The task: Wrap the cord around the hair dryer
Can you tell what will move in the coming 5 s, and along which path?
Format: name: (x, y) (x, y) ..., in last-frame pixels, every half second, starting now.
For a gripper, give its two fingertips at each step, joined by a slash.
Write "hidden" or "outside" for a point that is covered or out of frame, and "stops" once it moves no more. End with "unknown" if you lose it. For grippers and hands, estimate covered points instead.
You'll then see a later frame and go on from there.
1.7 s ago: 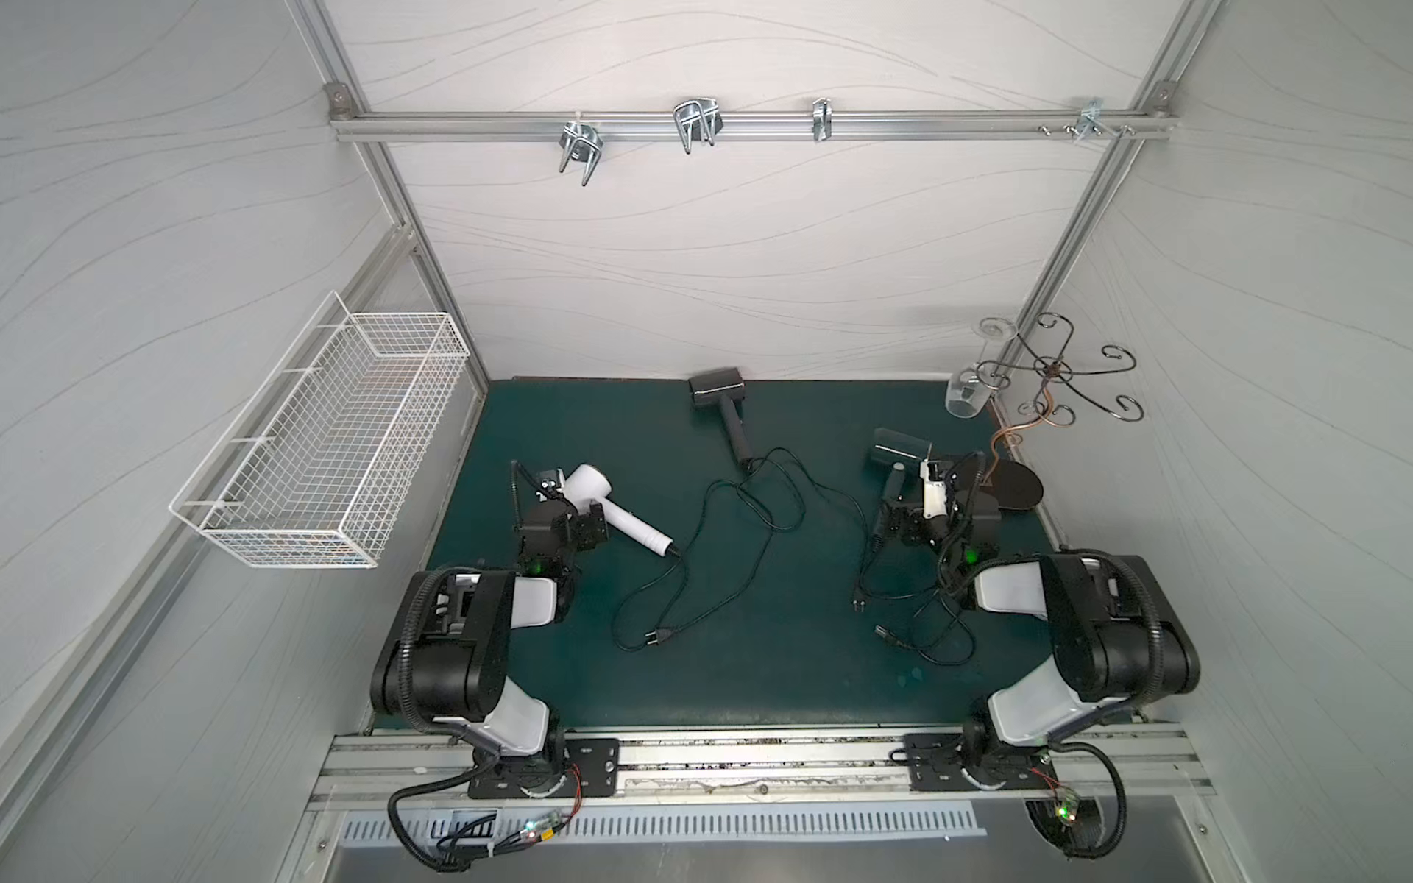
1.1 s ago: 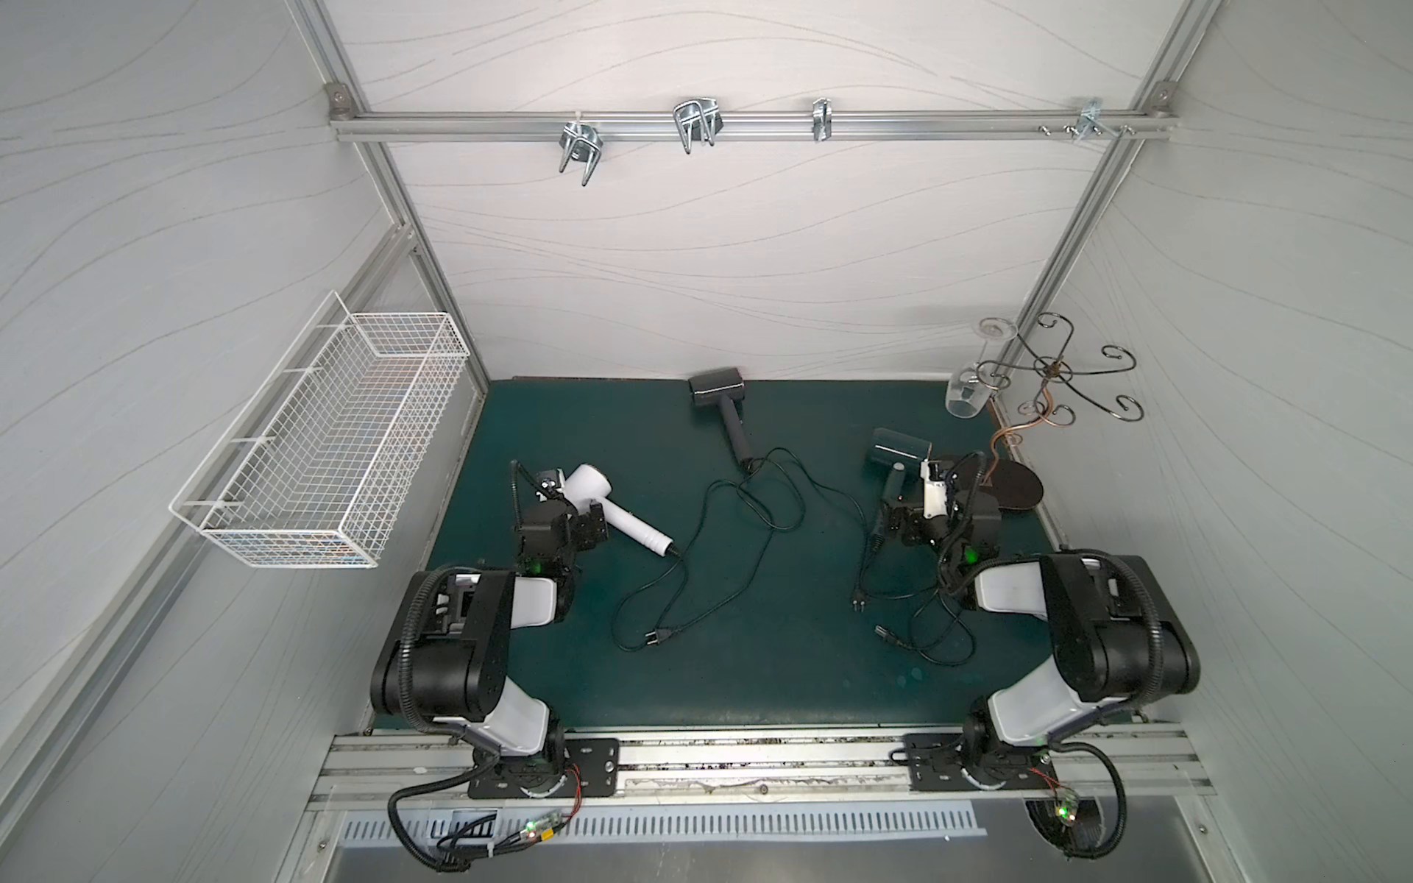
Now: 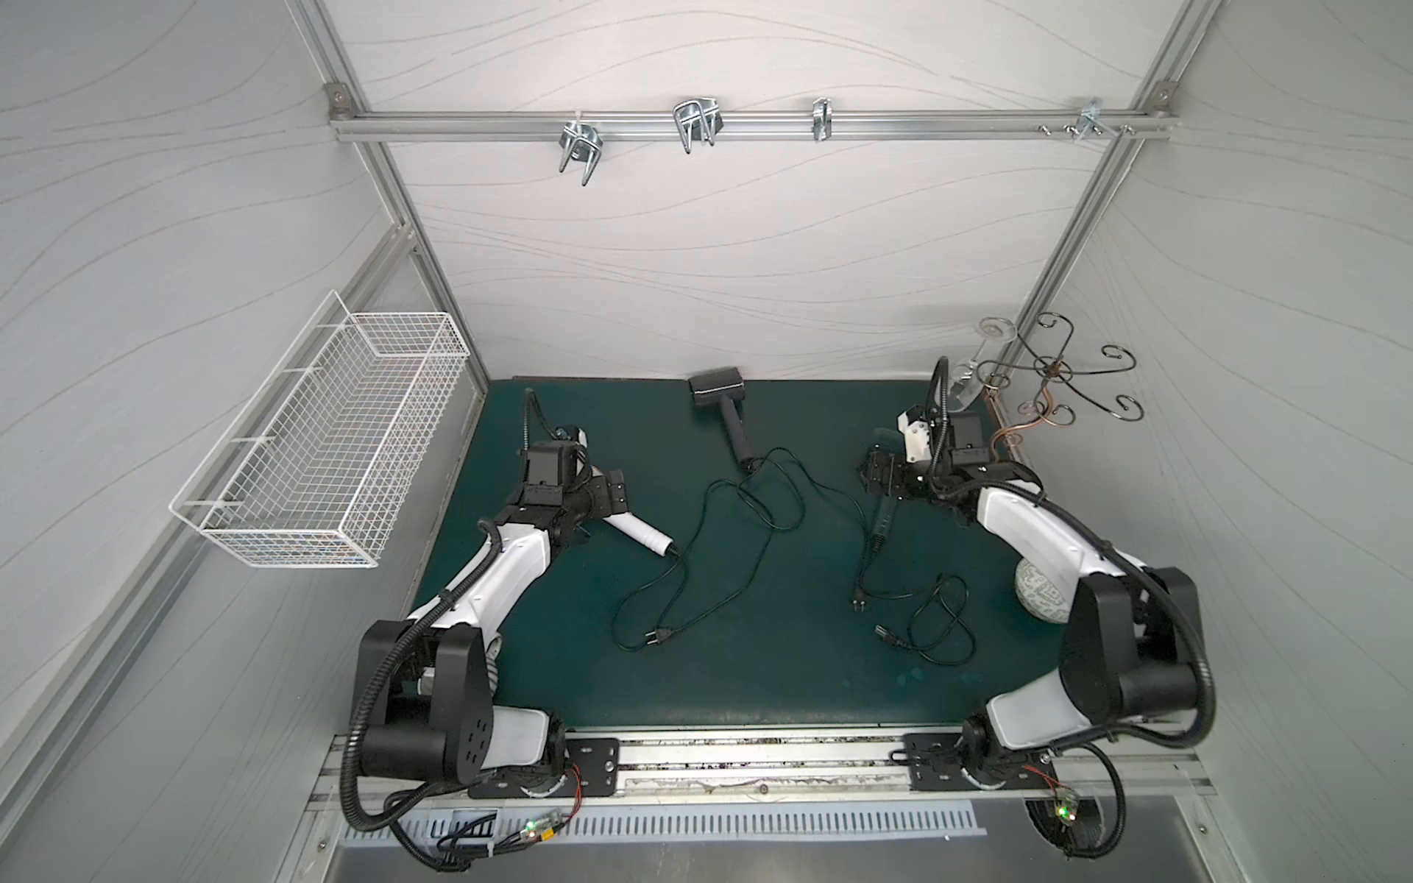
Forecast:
dark green hair dryer: (896, 464) (896, 464) (896, 464) (892, 465) (864, 452) (833, 452) (797, 498) (781, 512) (758, 517) (743, 507) (740, 501)
left gripper: (623, 488)/(618, 510) (633, 490)/(629, 512) (643, 491)/(640, 515) (650, 491)/(647, 516) (655, 480)/(653, 503) (666, 469)/(663, 489) (699, 467)/(692, 478) (736, 482)/(727, 494) (748, 483)/(737, 499) stops
right gripper: (861, 466)/(870, 486) (866, 474)/(881, 489) (871, 483)/(892, 492) (875, 488)/(893, 492) (859, 483)/(875, 486) (842, 488)/(857, 488) (827, 525)/(837, 518) (816, 533)/(824, 524) (792, 535)/(799, 524) (780, 526)/(787, 515) (775, 526)/(783, 509)

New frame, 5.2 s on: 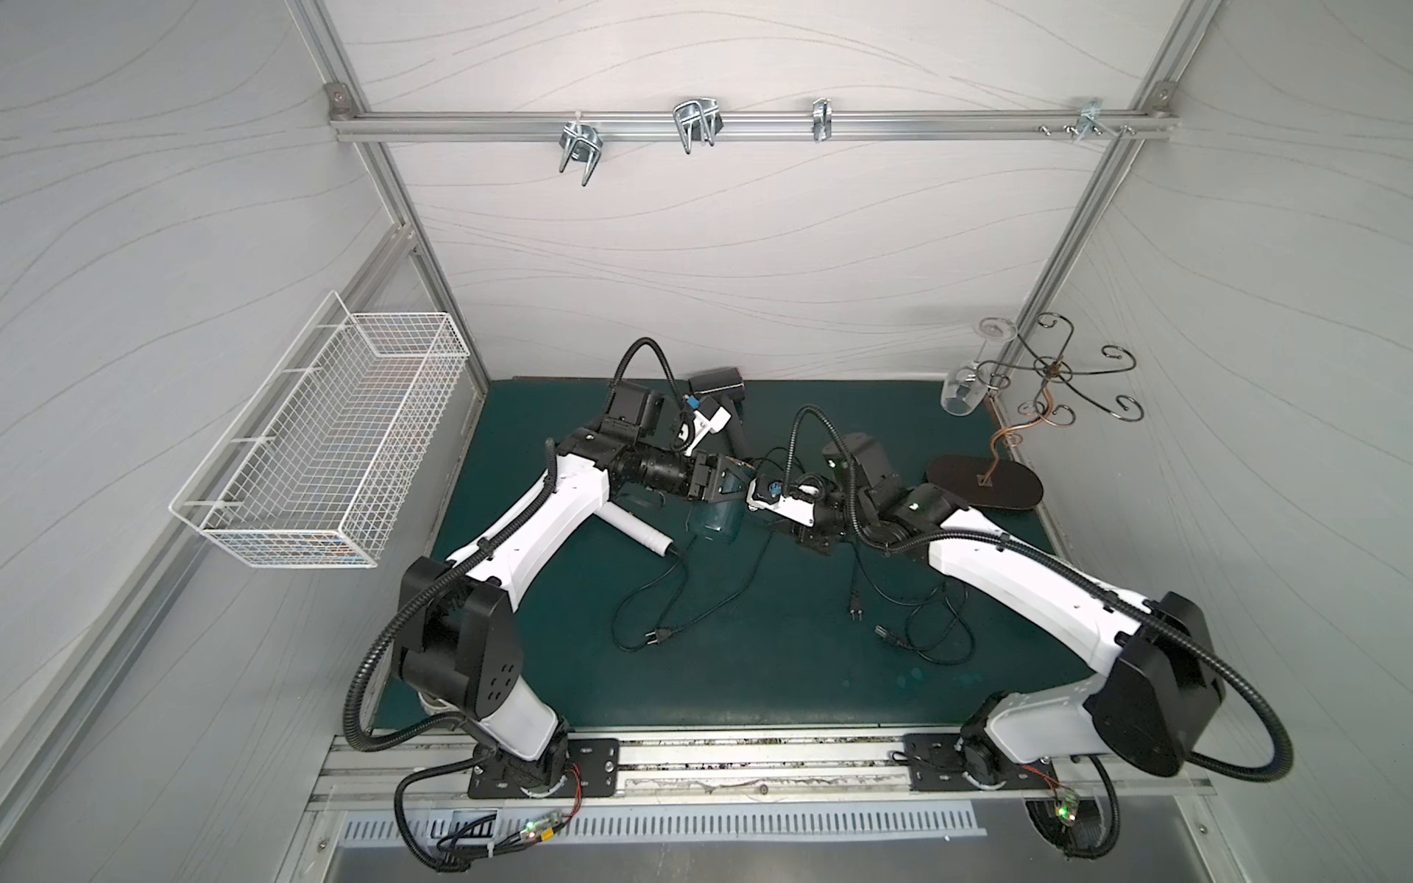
dark green hair dryer: (742, 499) (709, 448) (676, 397) (666, 366) (662, 336) (659, 323) (657, 324) (675, 361) (724, 440) (753, 476) (797, 503)
black power cord: (916, 605) (877, 566) (838, 527) (830, 510) (830, 496) (826, 487) (818, 483) (813, 481) (836, 500) (831, 477) (850, 488)
left gripper: (753, 479)/(742, 492) (721, 432)/(711, 445) (689, 385)/(680, 398) (679, 355)/(670, 369) (674, 326)/(666, 343) (670, 314)/(663, 332) (668, 315)/(661, 333) (681, 348)/(674, 363) (717, 428)/(710, 441) (745, 461)/(736, 474) (786, 490)/(775, 497)
right gripper: (775, 528)/(784, 508) (810, 518)/(819, 512) (845, 508)/(854, 516) (851, 516)/(862, 527) (850, 525)/(865, 536) (852, 523)/(865, 532) (855, 515)/(864, 521) (851, 496)/(858, 501) (864, 472)/(870, 476) (841, 428)/(848, 433) (837, 393)/(843, 397)

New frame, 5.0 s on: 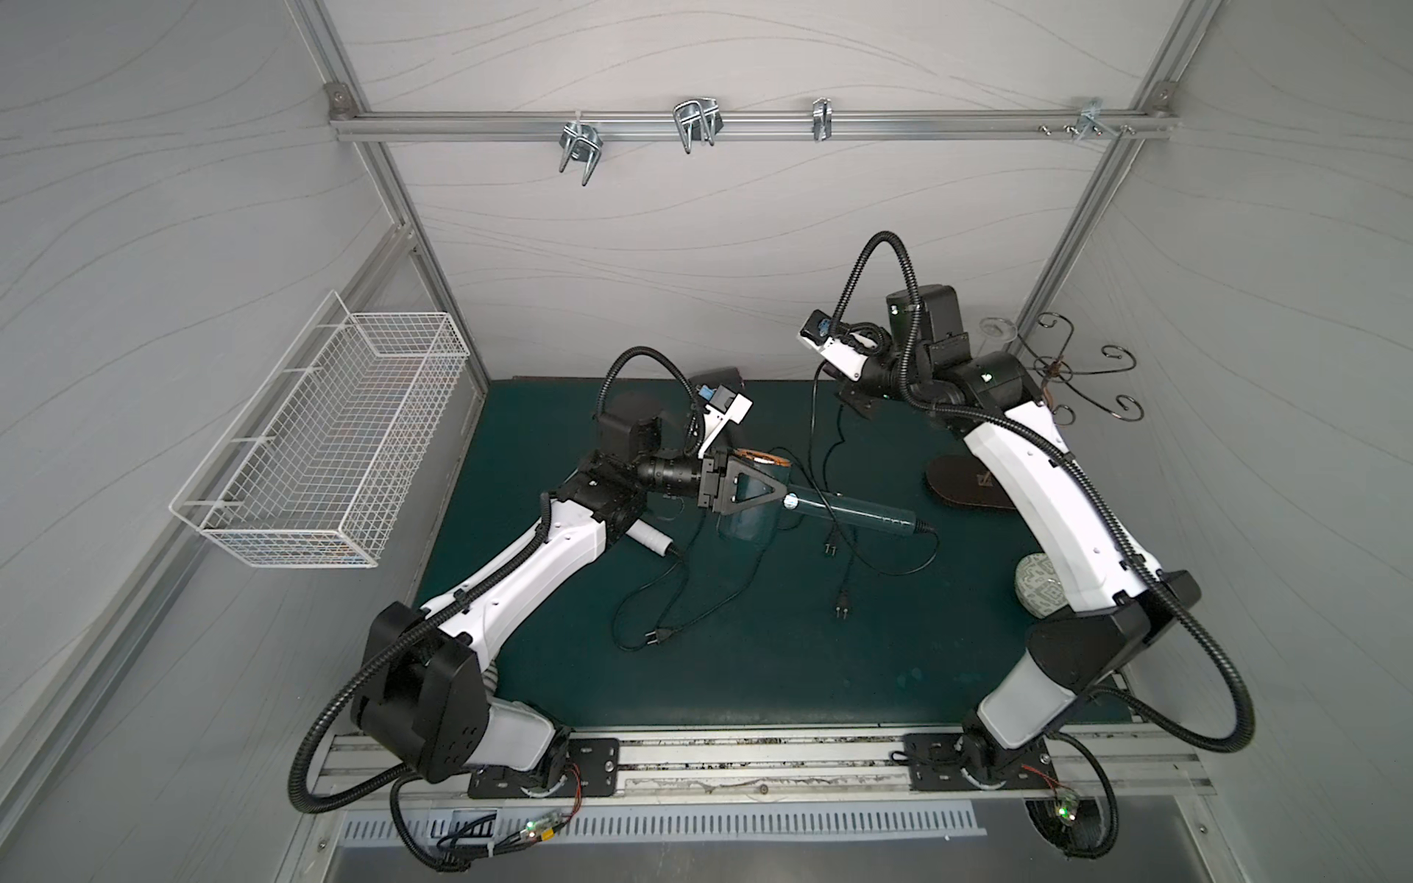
dark green hair dryer: (797, 503) (764, 377) (764, 375) (763, 377) (755, 377) (751, 382) (753, 389) (750, 405) (746, 422) (746, 444) (751, 461)
black power cord: (850, 488) (848, 466) (835, 466) (816, 470) (795, 472) (795, 472) (795, 466) (808, 462) (821, 459) (815, 450) (832, 430)
left gripper: (786, 490)/(775, 497) (740, 366)/(737, 380) (738, 364)/(737, 378) (739, 367)/(739, 380) (735, 371)/(735, 384) (731, 375)/(731, 389) (735, 382)/(735, 395) (735, 396)/(734, 411) (735, 411)/(733, 426) (735, 430)/(731, 446) (737, 450)/(731, 464)
right gripper: (837, 393)/(843, 397) (870, 486)/(872, 492) (839, 502)/(841, 509) (803, 523)/(807, 530) (777, 554)/(782, 561) (784, 563)/(788, 570) (801, 550)/(806, 556) (818, 496)/(822, 501) (835, 441)/(839, 446) (839, 422)/(843, 426) (870, 384)/(874, 391)

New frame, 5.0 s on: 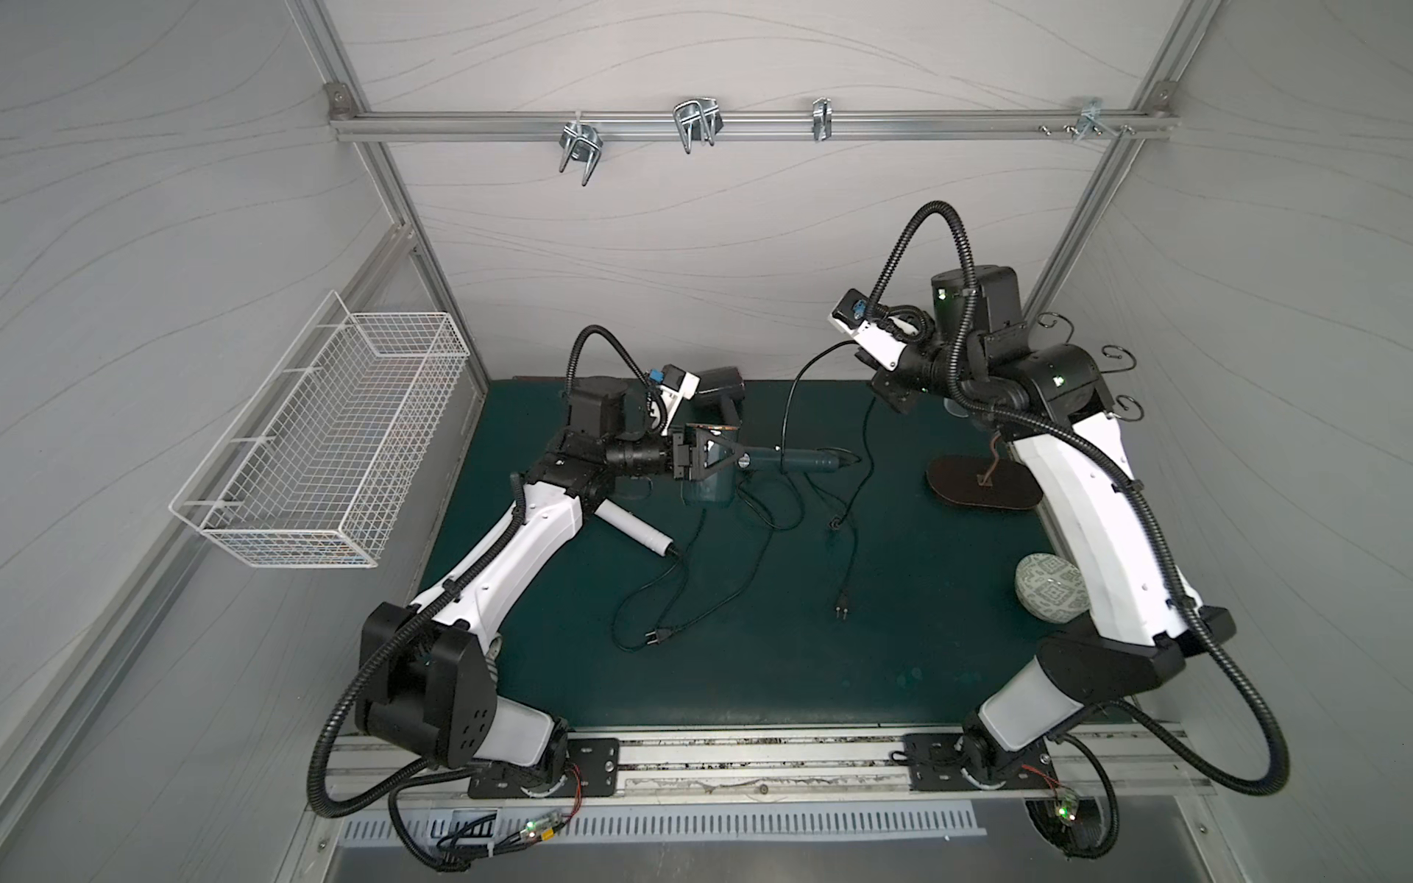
dark green hair dryer: (751, 461) (799, 468) (785, 403) (765, 349) (751, 343) (730, 298) (720, 273) (718, 268) (709, 268) (695, 297) (711, 372)
black power cord: (832, 430) (839, 444) (835, 436) (825, 430) (804, 425) (775, 397) (756, 380) (751, 372) (748, 372) (745, 389) (781, 404)
left gripper: (737, 450)/(731, 464) (782, 455)/(773, 466) (763, 391)/(757, 403) (740, 338)/(737, 351) (722, 330)/(722, 343) (704, 291)/(707, 304) (694, 269)/(699, 282) (690, 264)/(694, 277) (682, 263)/(686, 276) (675, 287)/(678, 301) (700, 356)/(699, 371)
right gripper: (870, 384)/(874, 391) (839, 377)/(841, 384) (833, 423)/(835, 429) (822, 465)/(824, 472) (805, 478)/(807, 485) (783, 488)/(785, 494) (769, 500)/(771, 507) (748, 513)/(752, 520) (750, 512)/(755, 518) (777, 503)/(781, 509) (824, 425)/(828, 432)

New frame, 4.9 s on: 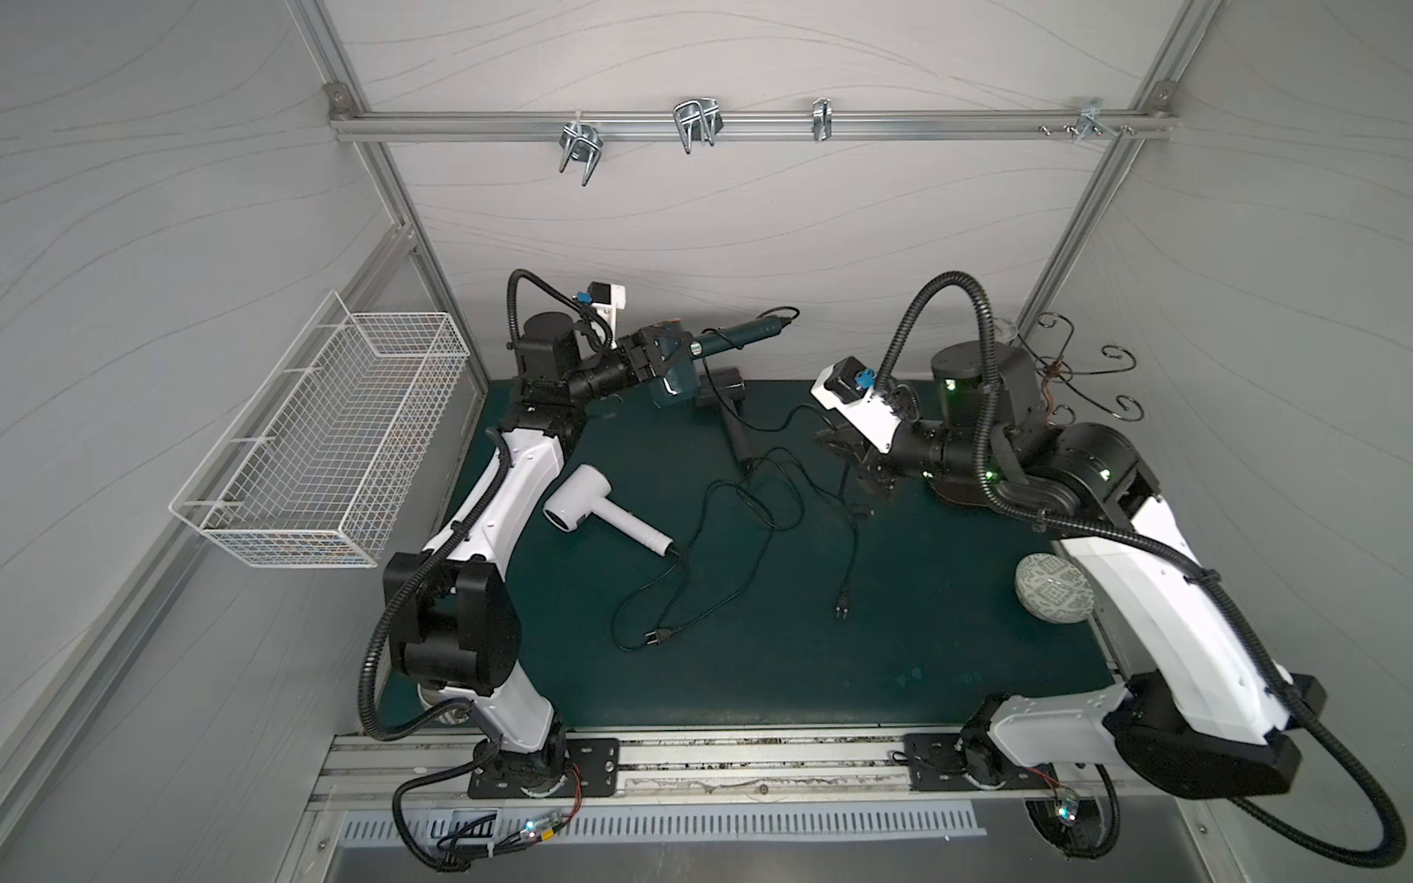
dark green hair dryer: (700, 355) (755, 438) (808, 496) (840, 456) (816, 396) (765, 363) (749, 402) (748, 428) (770, 479) (805, 495) (816, 437)
black power cord: (773, 402) (816, 413) (856, 426) (877, 439) (858, 417) (812, 413) (794, 437) (798, 437) (822, 442) (847, 453) (851, 436)
left gripper: (689, 340)/(689, 355) (745, 421)/(739, 434) (797, 479)/(785, 490) (816, 440)/(803, 450) (783, 381)/(775, 395) (744, 352)/(740, 366) (735, 389)/(732, 404) (741, 416)/(735, 430) (764, 466)/(755, 478) (795, 482)/(783, 491) (795, 421)/(783, 433)
right gripper: (819, 439)/(823, 446) (842, 369)/(847, 376) (862, 328)/(866, 334) (866, 392)/(869, 399) (859, 437)/(862, 444) (813, 485)/(815, 492) (796, 463)/(799, 469) (811, 445)/(815, 452) (841, 411)/(846, 417) (838, 391)/(841, 398) (823, 417)/(825, 424)

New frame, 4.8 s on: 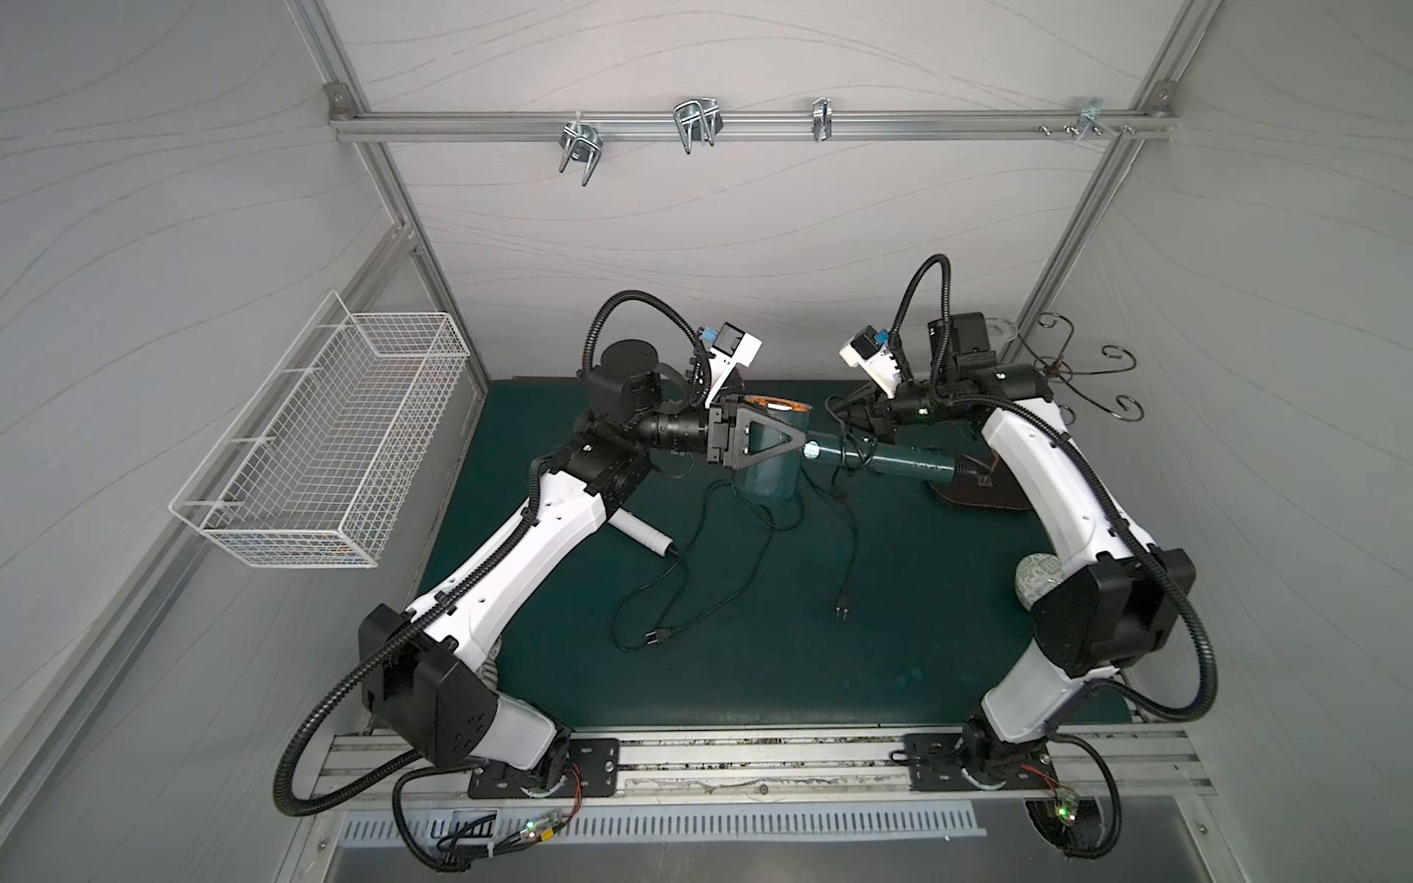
dark green hair dryer: (826, 455) (801, 410) (777, 365) (754, 331) (736, 324) (733, 360) (754, 445) (783, 510) (811, 499) (839, 444) (812, 389)
black power cord: (859, 446) (839, 422) (820, 398) (800, 377) (782, 372) (776, 406) (796, 455) (827, 475) (850, 476) (868, 450) (848, 406)
left gripper: (806, 439)/(793, 450) (779, 393)/(769, 406) (751, 348)/(745, 362) (726, 315)/(724, 330) (709, 310)/(709, 326) (714, 346)/(712, 361) (746, 430)/(739, 444) (780, 499)/(768, 508) (801, 488)/(789, 495) (812, 426)/(801, 437) (788, 373)/(782, 386)
right gripper: (828, 404)/(830, 411) (816, 437)/(818, 444) (804, 470)/(806, 477) (794, 502)/(796, 508) (793, 530)/(796, 537) (804, 537)/(808, 543) (825, 483)/(830, 490) (854, 423)/(858, 430) (863, 428)/(867, 434) (863, 448)/(865, 455) (835, 464)/(837, 470)

